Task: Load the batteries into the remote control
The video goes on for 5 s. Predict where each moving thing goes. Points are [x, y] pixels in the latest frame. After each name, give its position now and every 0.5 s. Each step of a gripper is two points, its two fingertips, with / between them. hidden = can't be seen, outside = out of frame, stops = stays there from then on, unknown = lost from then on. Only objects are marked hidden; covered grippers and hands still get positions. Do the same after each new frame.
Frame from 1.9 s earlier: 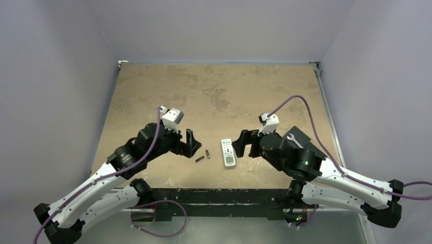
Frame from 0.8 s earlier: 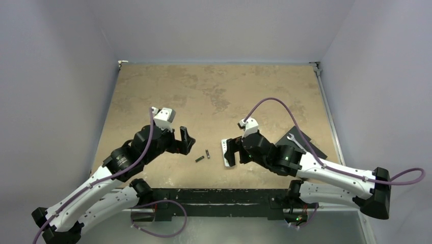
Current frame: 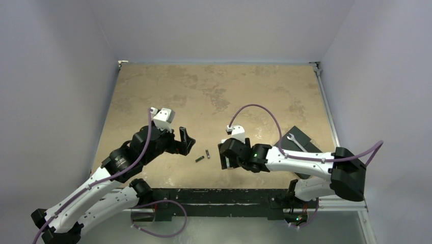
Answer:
white remote control: [228, 153] [228, 153] [228, 153] [228, 153] [228, 153] [228, 153] [230, 152] [227, 156] [219, 168] [214, 176] [213, 172]
robot's left gripper: [176, 135]/[194, 140] [177, 135]/[195, 141] [177, 136]/[195, 141] [177, 136]/[195, 141] [177, 136]/[195, 141] [178, 136]/[195, 142] [178, 137]/[196, 142] [182, 139]/[199, 146] [192, 150]/[206, 155] [193, 163]/[204, 169] [186, 164]/[197, 169]
robot's right gripper: [223, 161]/[239, 157] [218, 157]/[235, 154] [220, 152]/[235, 150] [221, 149]/[235, 147] [222, 150]/[233, 148] [222, 149]/[232, 148] [223, 147]/[234, 146] [221, 153]/[231, 149] [213, 173]/[219, 163] [210, 184]/[213, 172] [210, 180]/[214, 167]

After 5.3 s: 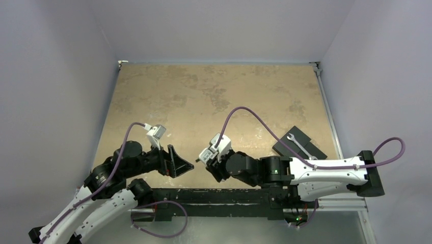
white remote control: [213, 164] [210, 158] [202, 157] [203, 151] [203, 150] [203, 150] [204, 150] [206, 153] [209, 158] stops
robot's left gripper: [182, 161]/[193, 166] [182, 159]/[192, 164] [185, 158]/[194, 163] [187, 159]/[197, 164] [194, 161]/[201, 164] [200, 161]/[203, 162] [202, 161]/[203, 161] [202, 163]/[203, 164] [206, 168]/[207, 169] [207, 168]/[208, 168] [205, 170]/[204, 170]
robot's right gripper: [207, 167]/[216, 157] [202, 157]/[213, 152] [195, 154]/[206, 153] [198, 145]/[209, 147] [198, 144]/[209, 147] [197, 144]/[208, 147] [199, 144]/[210, 147] [208, 145]/[223, 144] [212, 161]/[224, 149] [215, 177]/[219, 159] [217, 177]/[217, 158]

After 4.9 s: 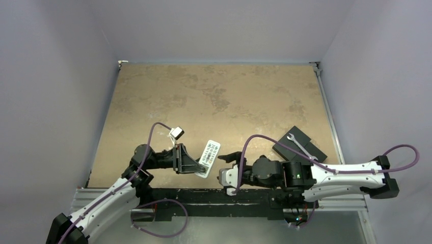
white remote control: [208, 159] [207, 163] [206, 164] [206, 164] [207, 164] [209, 163] [212, 164] [213, 164] [212, 163] [211, 173] [209, 182]
robot's left gripper: [205, 169]/[205, 169] [203, 173]/[203, 173] [202, 174]/[202, 174] [202, 175]/[201, 174] [202, 174]/[202, 174] [201, 170]/[202, 170] [196, 162]/[200, 164] [187, 154]/[193, 160] [188, 155]/[194, 161] [191, 160]/[196, 166] [193, 167]/[197, 173]
robot's right gripper: [217, 177]/[218, 158] [213, 171]/[213, 156] [210, 166]/[210, 155] [207, 163]/[206, 158] [208, 162]/[207, 160] [210, 160]/[210, 157] [215, 165]/[216, 161] [216, 164]/[217, 159] [214, 167]/[216, 163] [213, 182]/[213, 178] [211, 188]/[211, 185]

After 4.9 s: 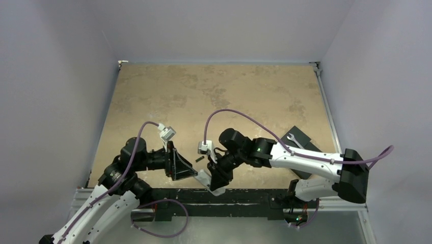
white remote control: [210, 182] [205, 180] [202, 182] [202, 178] [203, 173] [203, 169] [204, 164] [204, 160] [203, 157] stops
robot's left gripper: [193, 166]/[197, 172] [194, 170]/[196, 176] [195, 175]/[195, 176] [196, 173]/[196, 174] [195, 167]/[196, 168] [196, 164]/[197, 164] [197, 160]/[197, 160] [194, 156]/[194, 156] [193, 153]/[193, 153] stops
robot's right gripper: [211, 188]/[211, 184] [204, 185]/[204, 182] [203, 186]/[203, 183] [204, 184]/[204, 180] [215, 174]/[217, 166] [223, 166]/[230, 158] [223, 167]/[229, 162] [221, 164]/[226, 160] [218, 161]/[221, 159] [217, 160]/[217, 159] [216, 159]/[216, 157]

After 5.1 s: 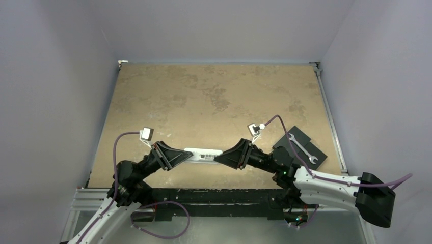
robot's left gripper: [192, 153]/[191, 153] [191, 153]/[191, 153] [193, 155]/[192, 155] [196, 159]/[196, 160] [197, 163]/[197, 164] stops
robot's right gripper: [216, 158]/[215, 157] [215, 157]/[215, 157] [216, 159]/[216, 158] [215, 162]/[216, 161] [216, 163]/[216, 163] [216, 163]/[217, 163] [216, 164]/[217, 163] [219, 166]/[220, 163] [224, 164]/[227, 160] [222, 164]/[225, 161] [218, 164]/[221, 160]

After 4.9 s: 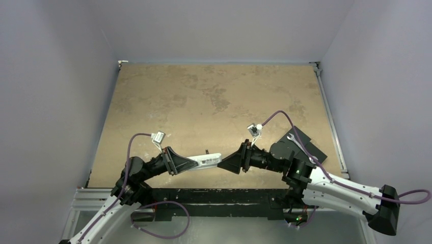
robot's right gripper: [219, 164]/[222, 161] [216, 164]/[219, 160] [215, 164]/[219, 160] [214, 163]/[218, 159] [213, 163]/[218, 160] [211, 164]/[217, 160] [211, 164]/[216, 161] stops

